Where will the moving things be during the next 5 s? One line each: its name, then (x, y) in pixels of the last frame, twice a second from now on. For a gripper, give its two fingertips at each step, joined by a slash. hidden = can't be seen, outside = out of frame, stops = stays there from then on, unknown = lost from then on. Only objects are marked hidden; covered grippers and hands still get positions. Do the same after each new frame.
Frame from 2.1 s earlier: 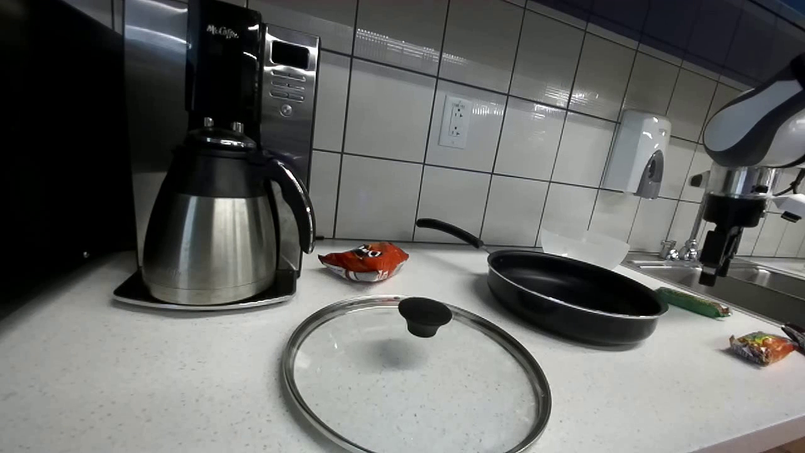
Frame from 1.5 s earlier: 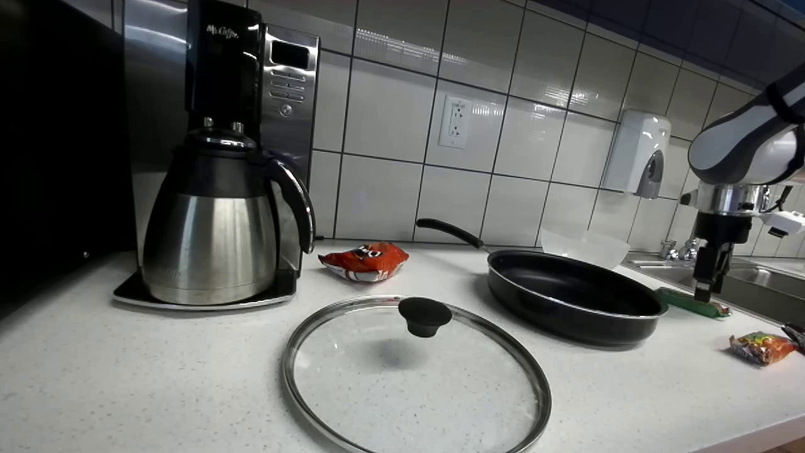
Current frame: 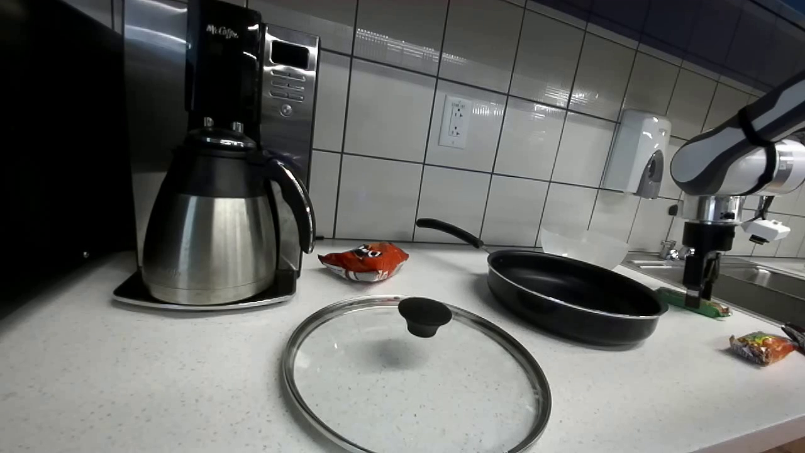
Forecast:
green snack bar: (691, 302) (685, 296) (680, 291) (667, 272) (654, 259) (633, 252) (610, 251) (594, 257) (591, 267) (593, 278) (591, 286)
gripper: (703, 300)/(693, 307) (697, 306)/(693, 309) (686, 295)/(682, 298) (673, 276)/(670, 279) (658, 265)/(656, 268) (639, 255)/(638, 258) (614, 255)/(614, 259) (595, 261)/(596, 265) (594, 273)/(595, 277) (595, 285)/(596, 289) (597, 285)/(598, 291)

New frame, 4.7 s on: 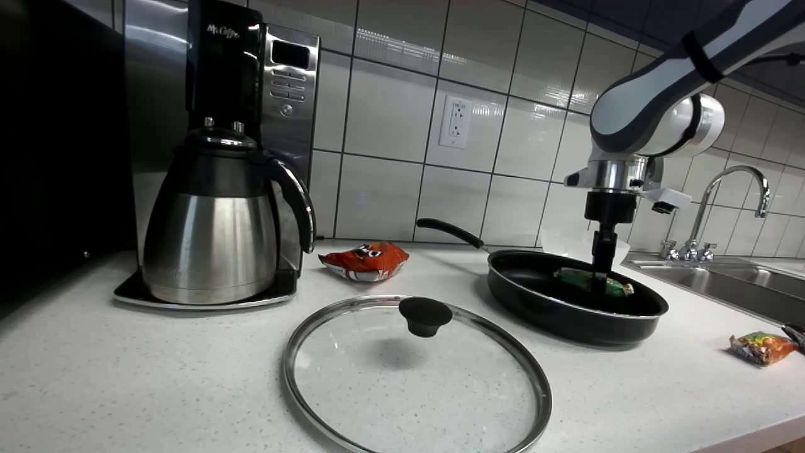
gripper: (597, 287)/(598, 292) (596, 277)/(597, 286) (596, 253)/(598, 263) (607, 235)/(609, 244) (631, 232)/(633, 239) (662, 242)/(667, 250) (693, 258)/(702, 268) (718, 277)/(730, 291) (725, 280)/(737, 294) (720, 281)/(743, 297) (721, 293)/(757, 311)

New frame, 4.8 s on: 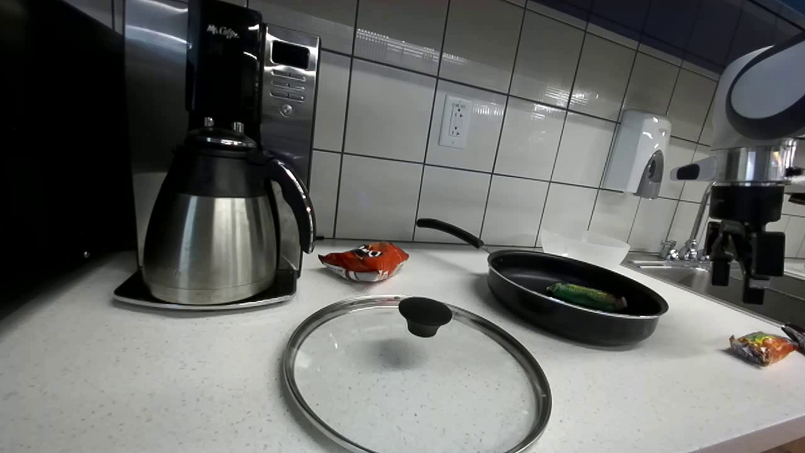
orange snack packet: (762, 347) (762, 347) (762, 347) (762, 347) (765, 349) (765, 350) (765, 349) (764, 346) (752, 332) (739, 318) (714, 301)
gripper: (719, 286)/(751, 303) (728, 303)/(769, 323) (742, 316)/(793, 340) (747, 327)/(801, 352) (745, 333)/(798, 359) (739, 330)/(790, 356) (735, 334)/(786, 359) (739, 342)/(772, 360) (740, 343)/(761, 354) (720, 317)/(741, 328) (702, 296)/(722, 306)

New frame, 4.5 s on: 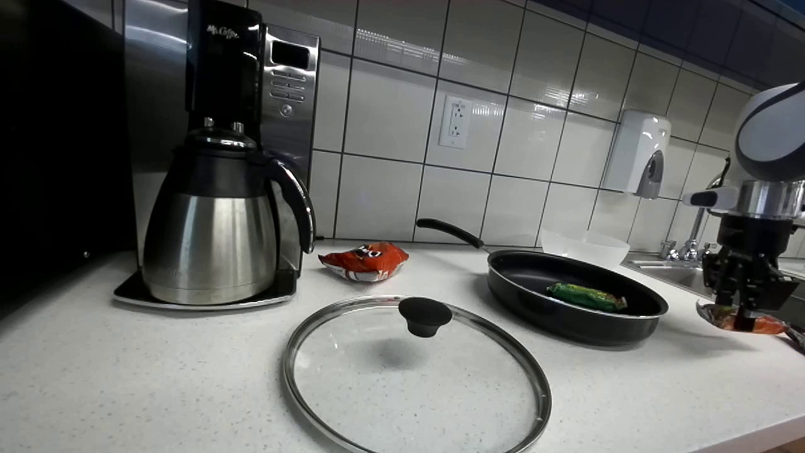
green snack bar: (586, 297) (586, 297) (586, 297) (586, 297) (586, 297) (586, 297) (586, 297) (585, 296) (583, 295) (575, 292) (569, 289)
orange snack packet: (741, 320) (716, 302) (691, 284) (659, 272) (619, 272) (594, 278) (584, 287) (583, 292) (582, 296) stops
gripper: (721, 319)/(742, 330) (704, 297)/(724, 307) (674, 284)/(693, 293) (640, 271)/(656, 280) (602, 272)/(613, 281) (579, 275)/(587, 284) (571, 288)/(576, 297) (569, 296)/(572, 304) (573, 296)/(575, 305) (572, 287)/(575, 301) (564, 267)/(568, 284)

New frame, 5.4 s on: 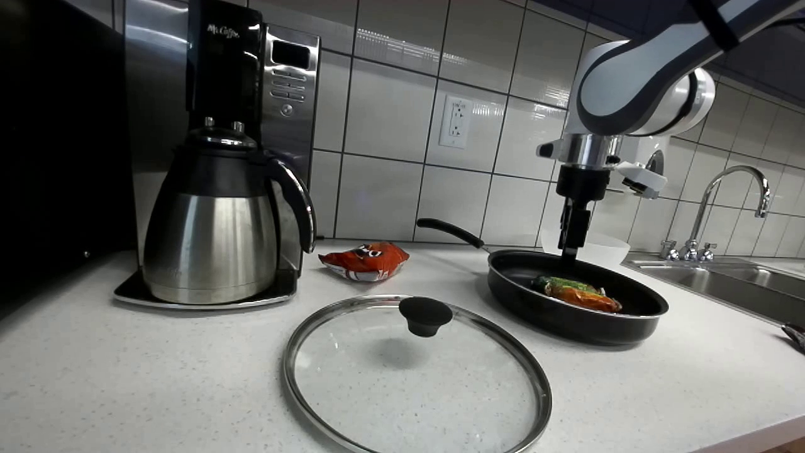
gripper: (563, 250)/(567, 266) (578, 237)/(583, 252) (613, 238)/(619, 252) (664, 245)/(665, 259) (723, 260)/(714, 270) (791, 283)/(767, 291) outside outside outside outside outside/(791, 338)

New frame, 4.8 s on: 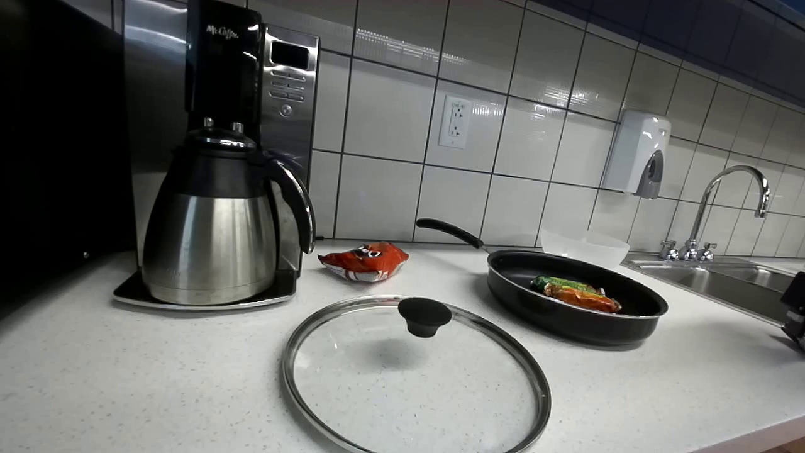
dark snack packet: (796, 337) (796, 338) (791, 336) (785, 334) (758, 312) (720, 287) (682, 271) (645, 267) (607, 263) (587, 271) (580, 282)
gripper: outside/(797, 336) outside/(789, 341) outside/(795, 344) (794, 339)/(783, 338) (748, 310)/(741, 309) (709, 285)/(703, 285) (670, 268)/(665, 269) (630, 256)/(626, 257) (590, 257)/(588, 259) (571, 269)/(570, 272) (566, 288)/(566, 291)

